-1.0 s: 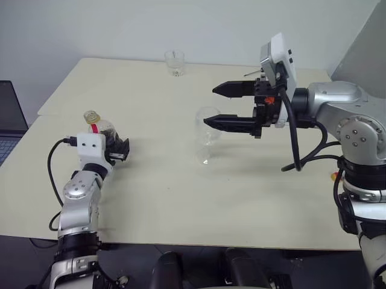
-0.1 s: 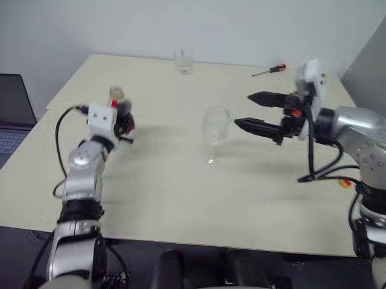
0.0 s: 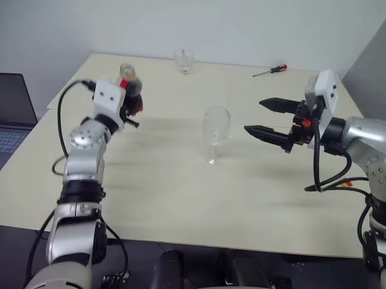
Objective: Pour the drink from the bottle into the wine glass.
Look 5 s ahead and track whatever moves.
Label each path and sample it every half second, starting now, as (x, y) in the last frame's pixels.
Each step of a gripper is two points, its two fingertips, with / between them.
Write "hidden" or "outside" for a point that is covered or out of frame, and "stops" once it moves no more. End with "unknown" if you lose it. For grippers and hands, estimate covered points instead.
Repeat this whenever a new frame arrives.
plastic bottle with red label: (131, 92) (160, 88) (189, 84) (190, 93) (189, 97) (187, 94) (187, 89) (188, 83) (189, 82) (190, 81) (189, 78)
left gripper: (119, 93)/(141, 96) (149, 84)/(168, 94) (179, 74)/(196, 91) (184, 84)/(194, 102) (186, 86)/(190, 107) (189, 85)/(187, 104) (193, 81)/(187, 100) (195, 75)/(187, 95) (196, 74)/(188, 94) (197, 73)/(188, 92) (195, 70)/(187, 90)
right gripper: (259, 102)/(244, 127) (258, 120)/(241, 145) (258, 138)/(238, 163) (263, 138)/(242, 161) (265, 138)/(244, 161) (265, 138)/(245, 161) (267, 138)/(246, 161) stops

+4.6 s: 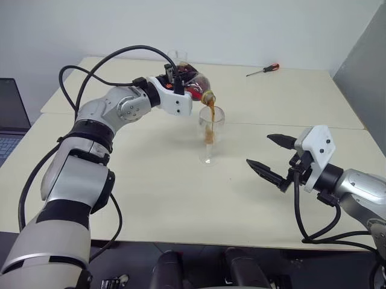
plastic bottle with red label: (190, 80) (189, 78) (188, 76) (187, 73) (186, 71) (177, 73) (146, 88) (133, 112) (126, 127) stops
left gripper: (197, 73)/(188, 92) (195, 69)/(186, 89) (193, 66)/(185, 86) (191, 63)/(183, 83) (190, 61)/(184, 81) (179, 65)/(180, 82) (133, 89)/(155, 93) (122, 111)/(146, 112) (112, 125)/(137, 126) (101, 118)/(127, 129) (105, 99)/(125, 125)
right gripper: (267, 136)/(246, 160) (267, 136)/(247, 159) (268, 136)/(248, 159) (268, 135)/(248, 159) (268, 135)/(247, 159) (267, 129)/(246, 154) (261, 106)/(240, 134) (248, 103)/(231, 131) (238, 100)/(224, 129) (235, 107)/(225, 137) (252, 113)/(243, 140)

